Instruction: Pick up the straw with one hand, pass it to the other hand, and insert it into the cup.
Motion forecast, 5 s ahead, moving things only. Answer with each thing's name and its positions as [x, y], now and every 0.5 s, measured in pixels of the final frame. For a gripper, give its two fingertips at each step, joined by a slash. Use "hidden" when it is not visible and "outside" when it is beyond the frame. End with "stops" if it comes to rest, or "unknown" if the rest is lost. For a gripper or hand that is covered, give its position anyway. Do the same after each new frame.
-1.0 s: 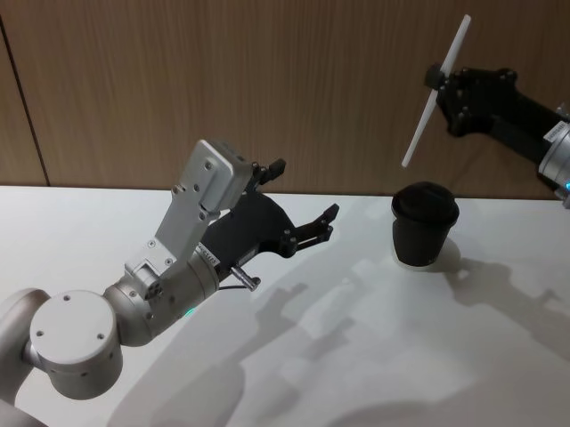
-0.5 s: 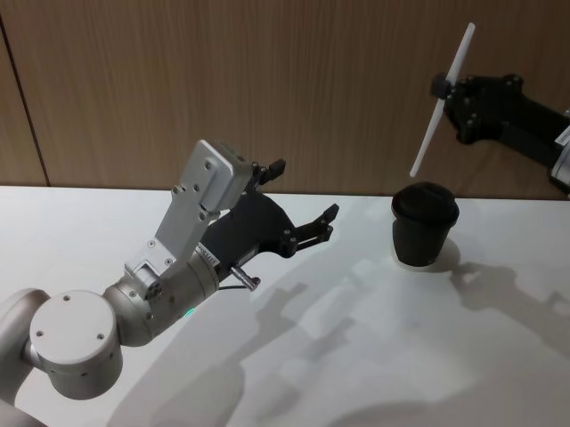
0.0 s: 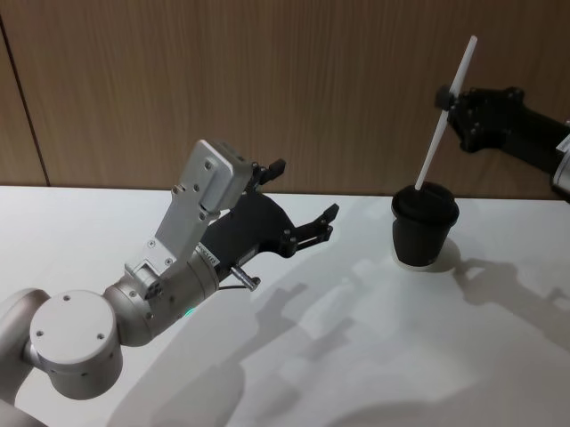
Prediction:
white straw: [446, 112] [444, 124] [443, 130] [440, 135] [437, 146] [430, 179] [420, 203] stops
robot's left gripper: [283, 163]/[333, 207] [283, 163]/[333, 207] [283, 163]/[333, 207] [283, 163]/[333, 207] [283, 163]/[333, 207] [283, 163]/[333, 207] [283, 163]/[333, 207] [282, 145]/[334, 190] [285, 108]/[339, 156] [288, 89]/[343, 138] [284, 88]/[339, 136]
robot's right gripper: [438, 92]/[440, 91] [436, 105]/[438, 104] [436, 110]/[438, 109] [433, 114]/[435, 113] [430, 119]/[432, 118] [420, 124]/[435, 113] [411, 132]/[442, 107] [406, 133]/[447, 100] [408, 127]/[457, 90] [408, 132]/[459, 94] [405, 135]/[457, 96]

